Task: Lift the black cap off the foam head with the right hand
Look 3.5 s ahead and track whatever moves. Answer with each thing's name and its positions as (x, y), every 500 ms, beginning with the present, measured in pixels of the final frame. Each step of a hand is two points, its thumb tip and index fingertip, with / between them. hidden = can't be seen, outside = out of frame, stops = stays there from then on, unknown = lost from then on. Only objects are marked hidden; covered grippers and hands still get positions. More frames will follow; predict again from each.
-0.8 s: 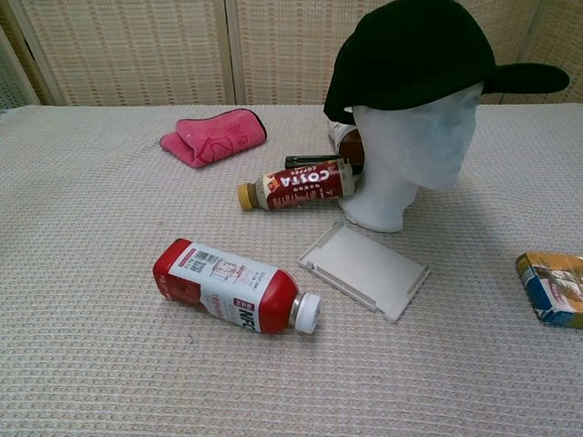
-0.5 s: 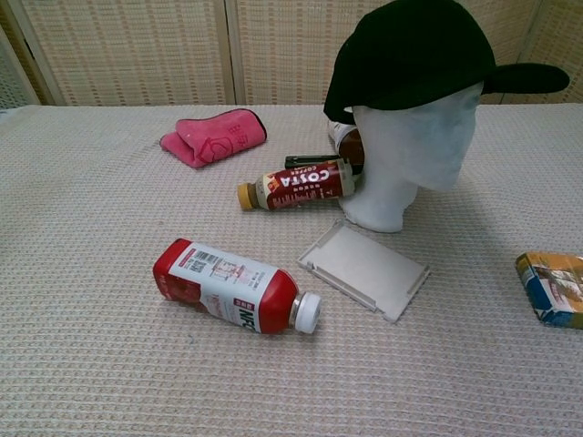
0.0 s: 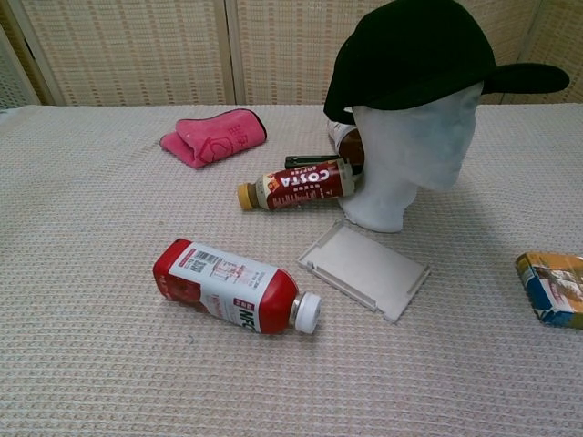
black baseball cap: (424, 60) (424, 60) (424, 54) (426, 45) (442, 34) (468, 17) (515, 68) (547, 109)
right robot hand: outside (567, 113)/(547, 35) (531, 104)/(514, 41) (500, 85)/(487, 41) (522, 27)/(507, 8) outside outside outside

